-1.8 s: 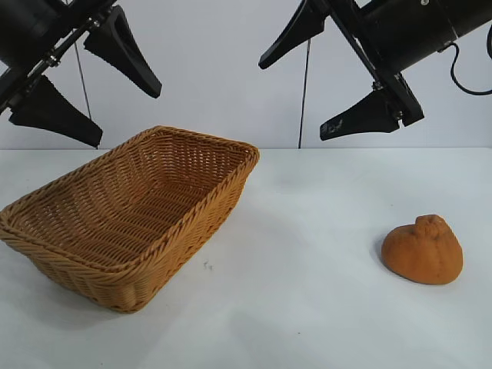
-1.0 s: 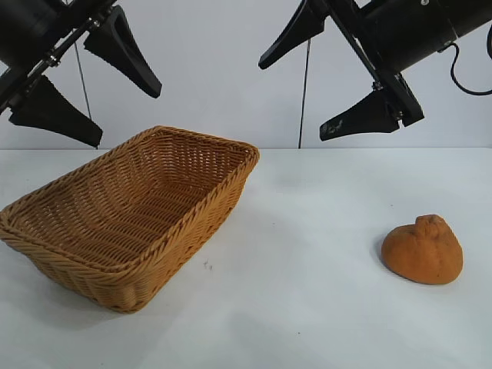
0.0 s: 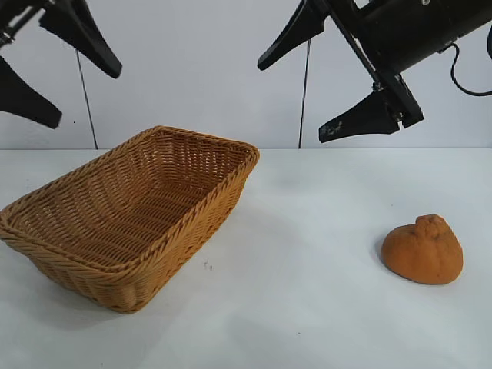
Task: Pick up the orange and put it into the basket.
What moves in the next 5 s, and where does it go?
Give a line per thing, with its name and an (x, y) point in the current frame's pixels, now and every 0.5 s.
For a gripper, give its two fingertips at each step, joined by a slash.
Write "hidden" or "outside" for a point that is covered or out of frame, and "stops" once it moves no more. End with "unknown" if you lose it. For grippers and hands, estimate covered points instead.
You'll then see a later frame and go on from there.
wicker basket: (131, 217) (131, 217) (131, 217) (131, 217) (131, 217) (135, 216) (151, 218) (171, 195) (186, 188) (199, 213) (210, 234)
left gripper: (58, 123)/(118, 74) (2, 88)/(21, 39) (0, 165)/(49, 128) (21, 215)/(67, 176) (43, 265)/(84, 224) (55, 284)/(86, 250) (60, 281)/(77, 257) (61, 232)/(78, 223) (65, 202)/(89, 203) (76, 218)/(101, 222) (81, 221)/(111, 226)

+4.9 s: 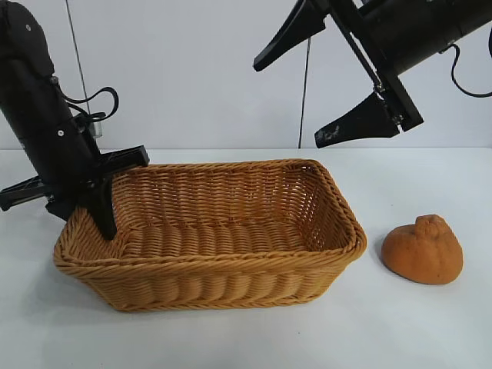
left gripper: (86, 231)/(111, 238) (57, 173)/(111, 167) (35, 128)/(111, 114) outside outside outside outside outside outside outside outside
right gripper: (255, 68)/(316, 141) (255, 68)/(316, 141) (255, 68)/(316, 142) (255, 68)/(315, 142) (254, 68)/(315, 143) (255, 66)/(316, 141) (262, 53)/(327, 120) (340, 74)/(421, 109) (407, 86)/(484, 113) (405, 168)/(485, 192) (403, 228)/(475, 247)

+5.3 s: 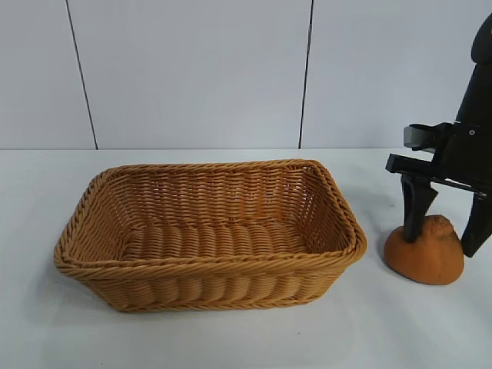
orange with a knobby top: (424, 251) (429, 223) (401, 91) (259, 100) (191, 169) (198, 221) (204, 239) stops
right gripper: (410, 240)/(468, 254) (432, 220)/(457, 210) (401, 89)/(430, 79) (262, 100)/(294, 84) (195, 170)/(221, 157) (194, 220)/(233, 207) (187, 220)/(270, 209) (205, 162)/(286, 152) (254, 87)/(331, 85) (378, 82)/(453, 84) (401, 116)/(481, 124)

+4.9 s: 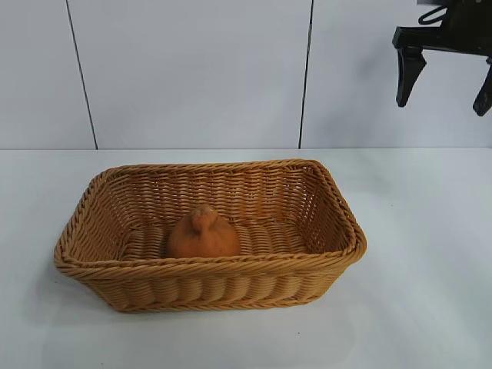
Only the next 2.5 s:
right gripper: (401, 106)/(479, 115) (401, 146)/(489, 153) outside outside outside outside

